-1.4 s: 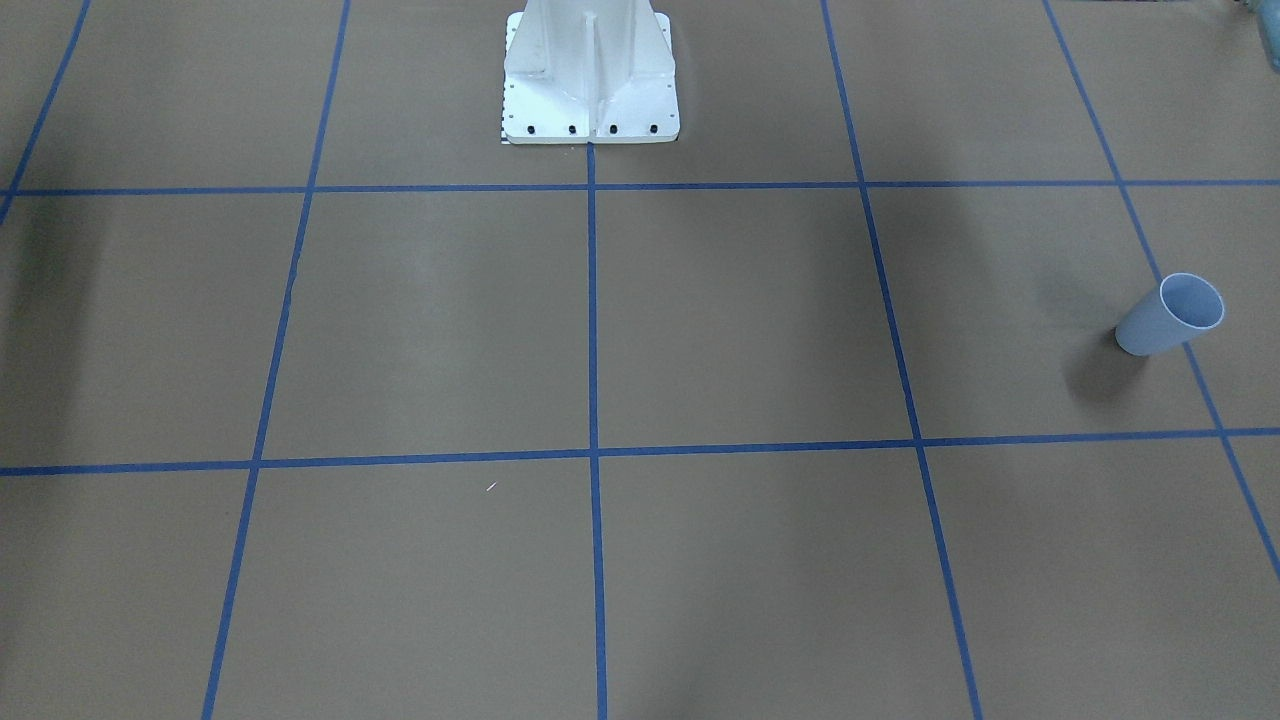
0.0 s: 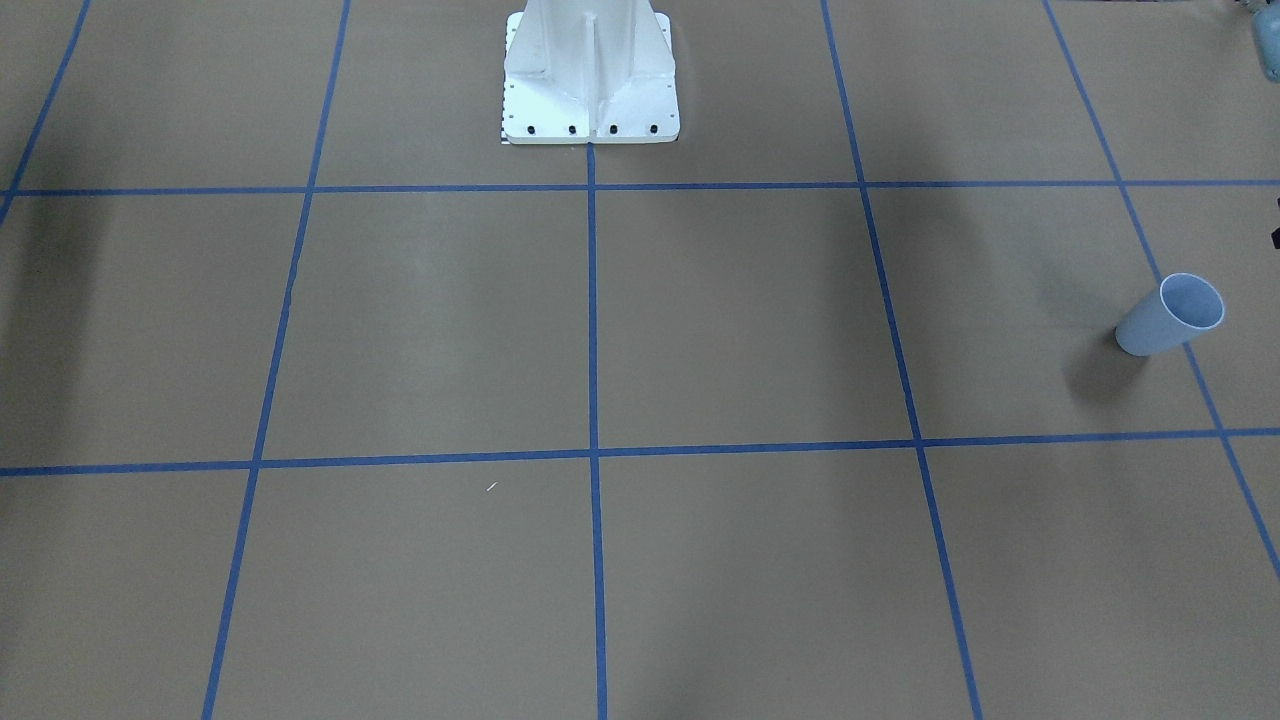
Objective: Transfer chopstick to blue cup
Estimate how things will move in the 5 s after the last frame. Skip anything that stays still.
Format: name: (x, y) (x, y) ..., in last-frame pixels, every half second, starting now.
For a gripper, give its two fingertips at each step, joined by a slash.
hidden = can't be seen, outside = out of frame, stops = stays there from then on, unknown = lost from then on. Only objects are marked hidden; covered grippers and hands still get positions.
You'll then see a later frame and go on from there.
blue cup: (1168, 316) (1168, 316) (1168, 316) (1168, 316) (1168, 316) (1168, 316) (1118, 326) (1064, 336) (1009, 346) (835, 343) (658, 338)
robot's left gripper: outside/(1278, 245) outside/(1251, 260) outside/(1227, 282) outside/(1216, 286) outside/(1210, 303) (1265, 312)/(1195, 305) (1249, 312)/(1182, 306) (1192, 321)/(1175, 319) (1073, 348)/(1070, 348) (784, 329)/(780, 330) (690, 333)/(687, 333)

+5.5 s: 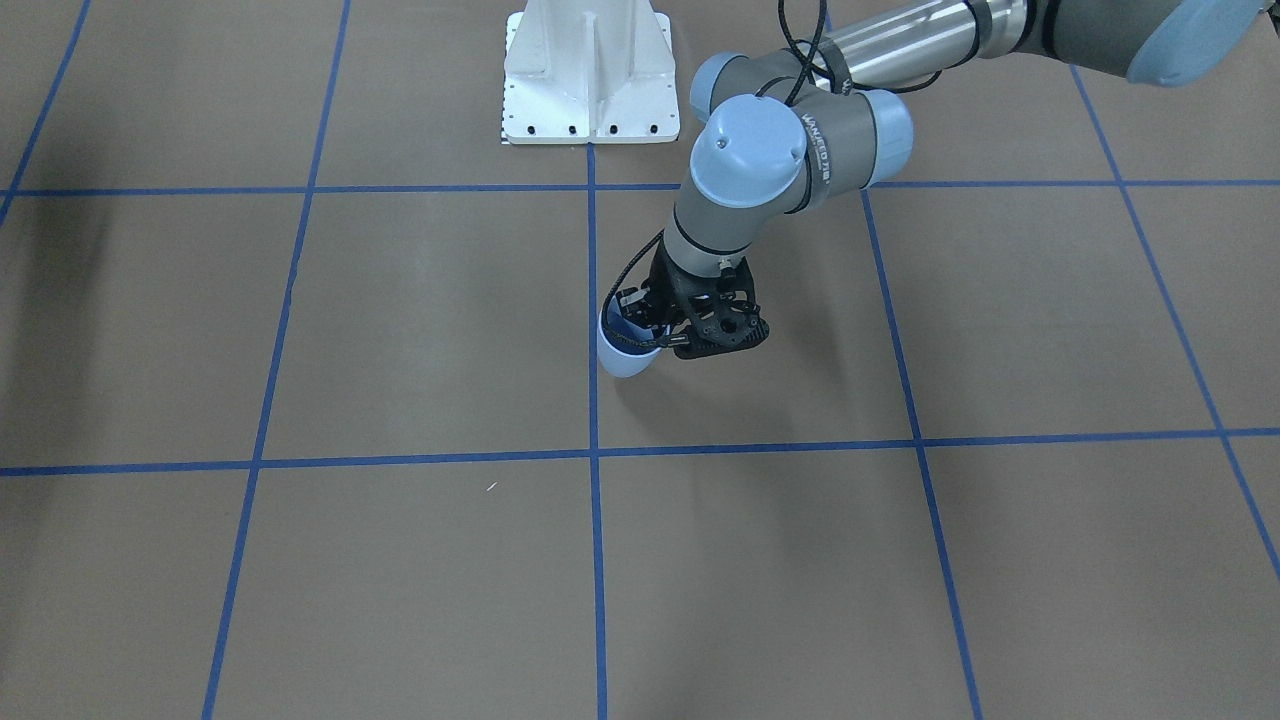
blue cup: (628, 336) (593, 331) stops
robot's left gripper: (660, 330)/(657, 331) (623, 324)/(620, 325) (623, 329)/(620, 330) (643, 312)/(590, 317) (712, 288)/(637, 295) (771, 300)/(697, 308) (776, 301)/(702, 310) stops

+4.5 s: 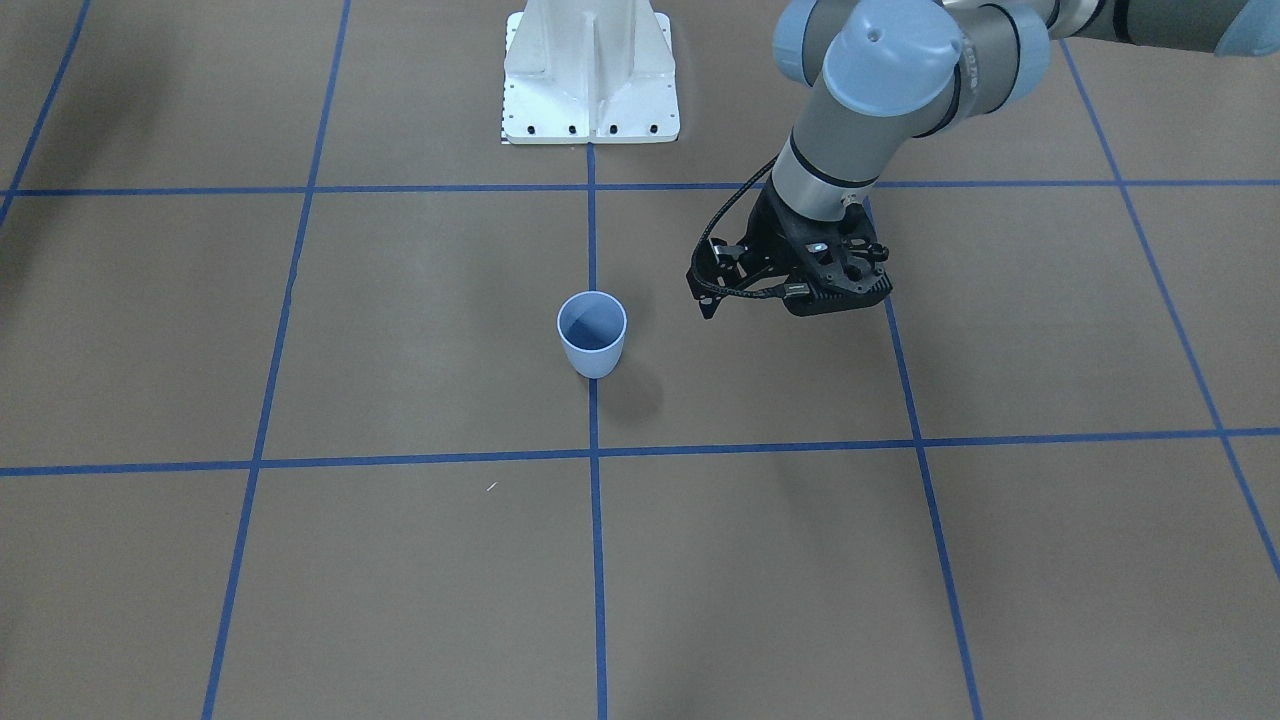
pink chopstick: hidden hidden hidden hidden hidden hidden hidden (507, 236) (544, 245) (581, 254) (590, 273)
robot's left gripper: (781, 301)/(708, 310) (782, 301)/(708, 311) (780, 301)/(707, 311) (779, 300)/(706, 310) (782, 298)/(707, 306) (845, 310)/(768, 316) (987, 339)/(906, 339) (1095, 360)/(1010, 356) (1103, 361)/(1019, 357) stops
robot's right gripper: outside outside outside outside outside outside (248, 169)/(240, 167) (539, 154)/(531, 152) (582, 167)/(574, 164) (583, 185)/(575, 182) (605, 201)/(550, 181)

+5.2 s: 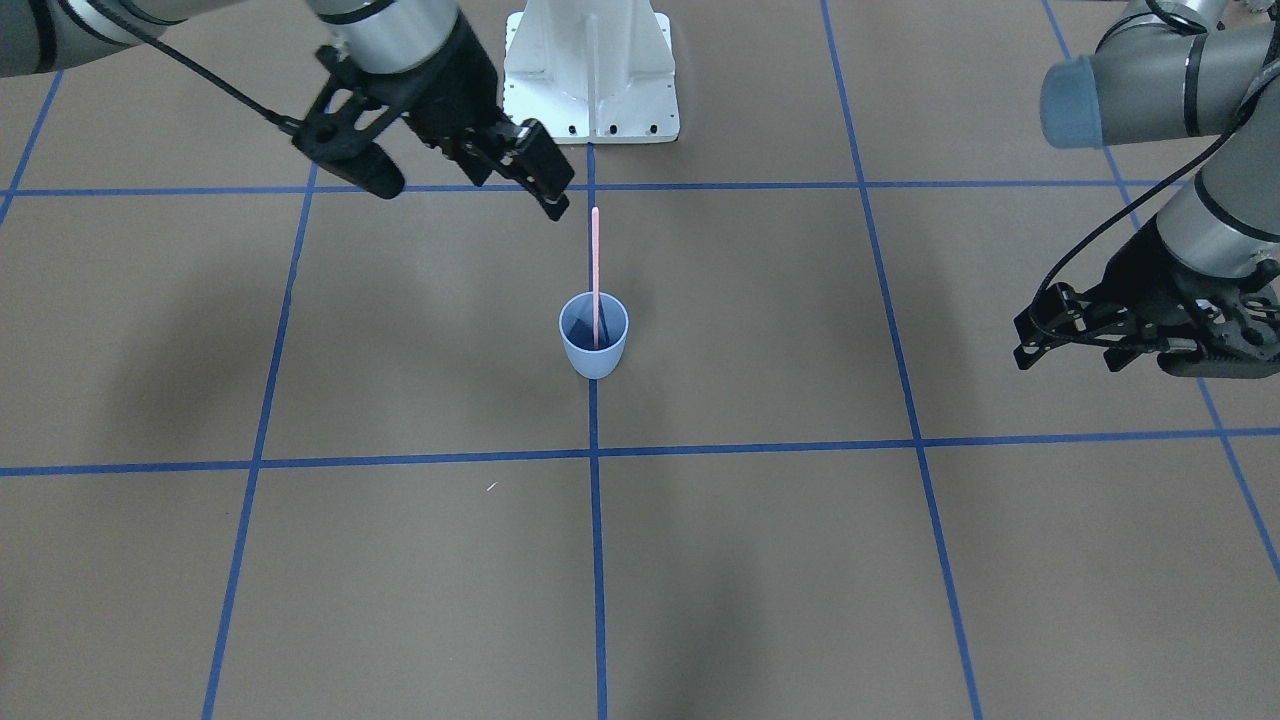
robot's left gripper: (1103, 365)/(1020, 361) (1105, 365)/(1021, 362) (1117, 366)/(1032, 361) (1168, 367)/(1081, 359) (1256, 365)/(1166, 344) outside/(1227, 320) outside/(1212, 307) outside/(1210, 308) outside/(1203, 292) stops
robot's right gripper: (559, 210)/(491, 181) (309, 264)/(245, 231) (17, 305)/outside outside outside outside outside outside stops

